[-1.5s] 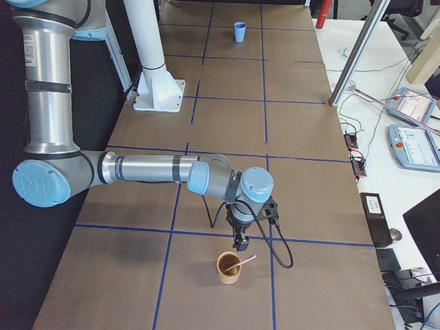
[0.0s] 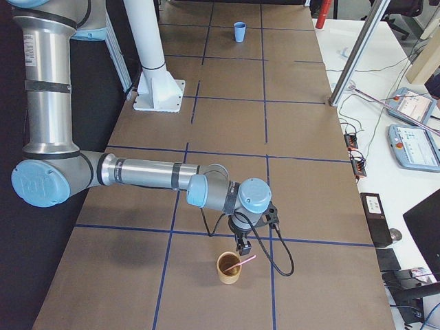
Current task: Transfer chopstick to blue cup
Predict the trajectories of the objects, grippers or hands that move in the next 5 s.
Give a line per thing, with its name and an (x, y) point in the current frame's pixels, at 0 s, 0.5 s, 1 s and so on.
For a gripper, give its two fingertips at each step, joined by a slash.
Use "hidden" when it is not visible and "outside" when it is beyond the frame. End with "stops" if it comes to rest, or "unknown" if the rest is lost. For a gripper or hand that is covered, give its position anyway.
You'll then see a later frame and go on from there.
blue cup: (239, 32) (239, 32) (239, 32) (239, 32) (242, 34) (243, 54) (243, 75) (238, 82) (233, 89) stops
robot's left gripper: outside (244, 2)/(241, 7) (245, 16)/(243, 21) (240, 26)/(238, 31) (241, 31)/(241, 32) (252, 43)/(252, 43) (241, 75)/(241, 75) (233, 85)/(233, 86) (232, 86)/(232, 87) (236, 71)/(237, 76) (242, 63)/(244, 68)
robot's right gripper: (231, 224)/(239, 249) (233, 219)/(240, 244) (233, 218)/(241, 242) (233, 217)/(241, 241) (233, 217)/(240, 241) (233, 216)/(241, 240) (234, 213)/(242, 237) (234, 212)/(242, 236) (234, 212)/(242, 236) (234, 218)/(245, 241) (235, 236)/(244, 262)

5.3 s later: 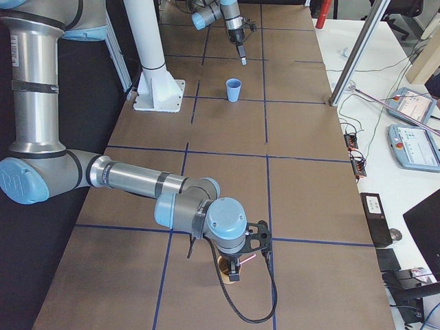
pink chopstick: (239, 264) hidden hidden hidden hidden hidden (251, 237) (279, 174) (287, 107) (270, 87) (250, 71)
robot's left gripper: (244, 62)/(246, 66) (249, 56)/(251, 60) (249, 54)/(252, 58) (249, 54)/(252, 57) (254, 41)/(256, 44) (263, 23)/(263, 27) (264, 22)/(264, 28) (267, 19)/(265, 26) stops
robot's right gripper: (232, 243)/(235, 272) (239, 256)/(242, 285) (242, 249)/(246, 275) (244, 254)/(246, 267) (249, 256)/(249, 258) (253, 248)/(254, 251) (260, 235)/(260, 238) (287, 168)/(287, 170) (296, 100)/(297, 102) (273, 67)/(274, 68) (252, 60)/(253, 61)

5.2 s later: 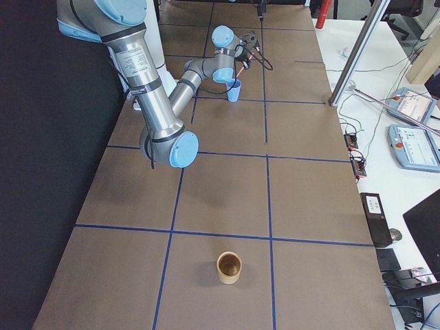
pink chopstick: (244, 66) (240, 70) (240, 75) (240, 79) (241, 83) stops
robot's left gripper: (265, 16)/(263, 23) (265, 16)/(263, 24) (265, 16)/(262, 24) (266, 13)/(262, 21) (267, 2)/(264, 8) outside outside outside outside outside outside
robot's right gripper: (249, 61)/(250, 63) (243, 67)/(244, 68) (242, 73)/(243, 75) (241, 72)/(245, 84) (261, 111)/(264, 127) (269, 173)/(275, 194) (247, 217)/(258, 240) (237, 216)/(245, 241) (236, 215)/(244, 239) (234, 217)/(242, 241) (237, 220)/(243, 245)

